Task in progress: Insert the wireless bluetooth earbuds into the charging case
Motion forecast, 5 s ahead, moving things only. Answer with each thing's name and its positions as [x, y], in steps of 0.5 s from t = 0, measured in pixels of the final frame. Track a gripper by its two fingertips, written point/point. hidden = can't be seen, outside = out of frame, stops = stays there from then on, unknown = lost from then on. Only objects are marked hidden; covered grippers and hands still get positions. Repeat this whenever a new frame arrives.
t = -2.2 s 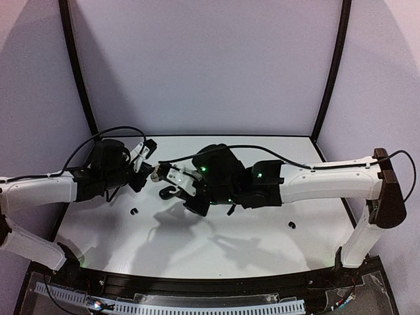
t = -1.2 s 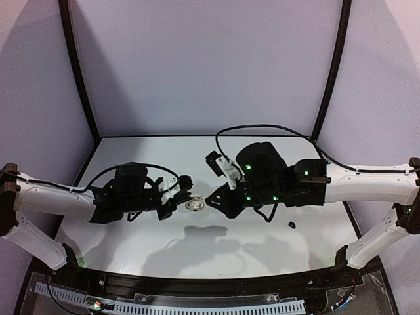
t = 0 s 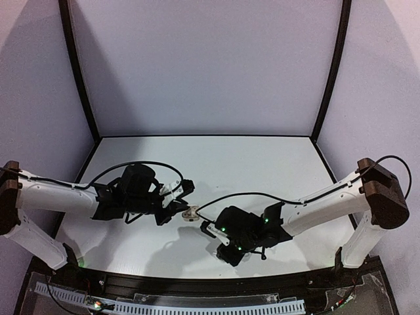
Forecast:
white charging case: [191, 214] [191, 212] [189, 207] [187, 204] [184, 203] [184, 202] [183, 202] stops
white earbud: [217, 254] [218, 254] [219, 254] [219, 254] [219, 254] [219, 254] [218, 254] [216, 253] [212, 251] [210, 246] [216, 246]
left gripper: [190, 208]/[188, 206] [189, 206]/[188, 204] [187, 202]/[186, 200] [184, 199]/[183, 197] [181, 198]/[180, 195] [181, 198]/[180, 195] [181, 197]/[179, 194] stops
right gripper: [218, 257]/[218, 251] [225, 256]/[225, 251] [231, 254]/[228, 247] [229, 261]/[215, 249] [222, 259]/[213, 250] [223, 252]/[214, 246] [223, 252]/[215, 246] [221, 255]/[213, 250] [217, 251]/[211, 248] [214, 244]/[208, 242] [217, 244]/[213, 242]

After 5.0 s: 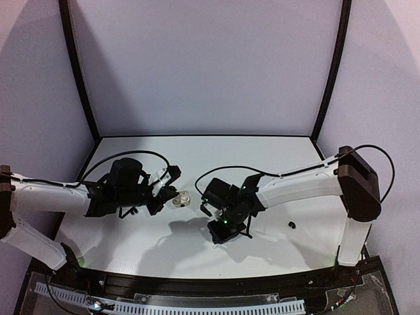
white charging case: [181, 199] [180, 195] [180, 188] [179, 185] [179, 186] [177, 187] stops
white earbud: [216, 246] [202, 214] [192, 190] hidden [226, 238] [238, 263] [231, 258] [228, 253] [228, 254] [227, 254] [223, 254]
left gripper: [178, 195]/[177, 192] [177, 190]/[176, 188] [177, 184]/[175, 181] [177, 181]/[175, 178] [176, 182]/[174, 180] [174, 183]/[172, 181] stops
right gripper: [217, 244]/[213, 242] [204, 212]/[202, 210] [189, 187]/[187, 184] [197, 198]/[194, 195] [231, 236]/[226, 235] [243, 260]/[237, 260] [235, 253]/[228, 254] [233, 250]/[226, 250] [235, 254]/[230, 253] [235, 256]/[231, 254] [228, 254]/[225, 252]

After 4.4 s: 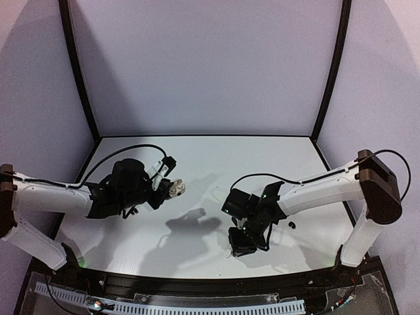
white charging case: [177, 188] [176, 189] [176, 189] [176, 189] [176, 190] [176, 190] [175, 190] [175, 190] [179, 186] [190, 172] [196, 158]
white earbud: [228, 254] [224, 254] [221, 254] [217, 253] [217, 254] [217, 254] [217, 255] [216, 254] [208, 219] [208, 174] [233, 188]
left gripper: [173, 184]/[172, 182] [173, 185]/[172, 182] [173, 185]/[172, 182] [173, 185]/[172, 183] [173, 186]/[172, 183] [173, 186]/[172, 184] [173, 186]/[171, 184] [173, 186]/[171, 184] [176, 182]/[175, 179] [187, 167]/[185, 164] [193, 152]/[192, 150]
right gripper: [236, 257]/[233, 254] [230, 255]/[227, 252] [223, 252]/[220, 251] [216, 251]/[213, 249] [211, 251]/[207, 249] [214, 251]/[210, 250] [216, 255]/[212, 254] [215, 254]/[211, 253] [207, 217]/[205, 216] [196, 142]/[196, 139] [204, 111]/[204, 107]

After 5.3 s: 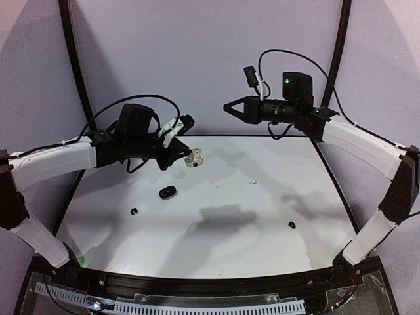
white charging case: [194, 158] [189, 157] [187, 158] [186, 159] [185, 159] [185, 159] [184, 158] [184, 159] [183, 159] [184, 155] [185, 142]
white earbud: [253, 182] [253, 182] [253, 182] [253, 182] [253, 183] [255, 184] [256, 184] [257, 184] [254, 181] [238, 166] [199, 129]
left gripper: [192, 153]/[190, 150] [186, 152]/[185, 150] [183, 153]/[182, 151] [183, 154]/[181, 151] [182, 155]/[181, 152] [181, 154]/[180, 152] [181, 154]/[180, 152] [181, 154]/[179, 152] [180, 154]/[179, 152] [180, 150]/[179, 147] [181, 137]/[180, 135]
right gripper: [224, 109]/[224, 106] [257, 162]/[250, 160] [263, 176]/[253, 174] [260, 179]/[251, 178] [259, 180]/[251, 180] [259, 182]/[253, 182] [259, 183]/[253, 183] [260, 184]/[254, 184] [255, 180]/[250, 179] [238, 163]/[235, 162] [198, 125]/[198, 122]

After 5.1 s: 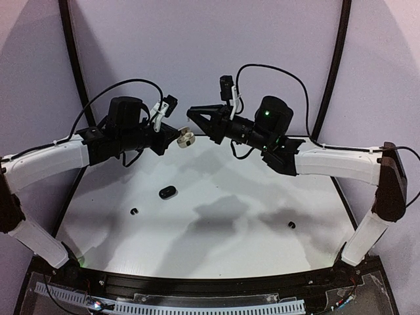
white charging case: [186, 138] [184, 136] [182, 134] stops
white earbud: [188, 119] [178, 130] [178, 132] [178, 132] [178, 131] [178, 131] [178, 131] [178, 132] stops
right gripper: [187, 114]/[188, 111] [176, 126]/[177, 123] [176, 130]/[177, 127] [177, 128]/[179, 124] [175, 129]/[177, 125] [175, 128]/[177, 125] [174, 129]/[177, 125] [174, 131]/[177, 127] [173, 133]/[178, 128] stops

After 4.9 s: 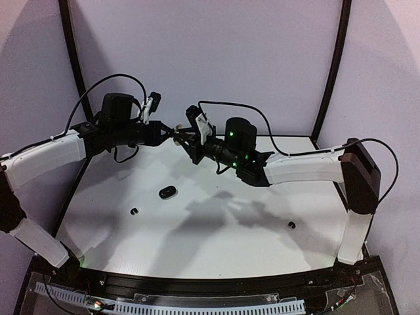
white charging case: [180, 135] [179, 136] [180, 136] [183, 136] [185, 140] [186, 140] [187, 142] [187, 141] [187, 143] [189, 141] [186, 144]
white earbud: [178, 135] [177, 135] [177, 135] [180, 136] [182, 139] [182, 139] [184, 141] [184, 141] [183, 142] [186, 141] hidden
left gripper: [175, 132]/[175, 129] [174, 133]/[173, 131] [175, 132]/[174, 130] [179, 131]/[178, 129] [183, 133]/[182, 130] [184, 134]/[183, 131] [185, 136]/[184, 132] [185, 135]/[184, 131] [184, 135]/[182, 124] [183, 121]/[178, 111] [189, 132]/[186, 122]
right gripper: [173, 136]/[178, 130] [169, 136]/[177, 129] [174, 139]/[183, 127] [198, 143]/[205, 125] [197, 151]/[198, 137] [190, 152]/[194, 139] [186, 150]/[194, 139] stops

